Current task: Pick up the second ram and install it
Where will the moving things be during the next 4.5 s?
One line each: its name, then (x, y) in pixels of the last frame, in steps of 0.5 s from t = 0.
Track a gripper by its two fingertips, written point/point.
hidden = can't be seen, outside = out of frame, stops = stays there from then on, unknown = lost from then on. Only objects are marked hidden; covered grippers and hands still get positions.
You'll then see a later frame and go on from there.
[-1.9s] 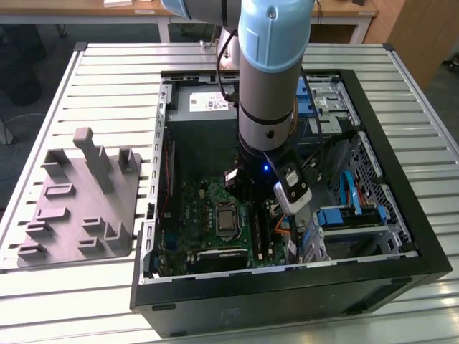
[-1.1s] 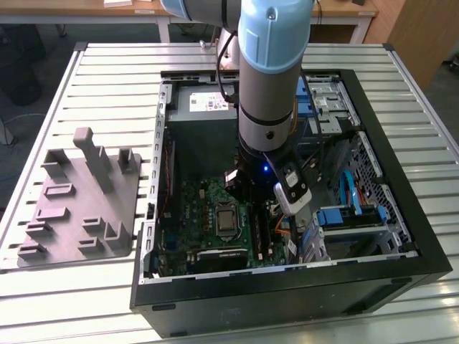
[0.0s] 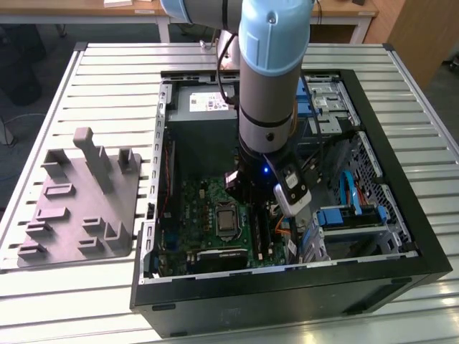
robot gripper: (255, 213)/(262, 213) (255, 214)/(262, 214) (255, 213)/(262, 213) (255, 210)/(263, 210) (254, 208)/(265, 208) (254, 205)/(266, 205) (254, 198)/(267, 198) (255, 191)/(268, 191) stops

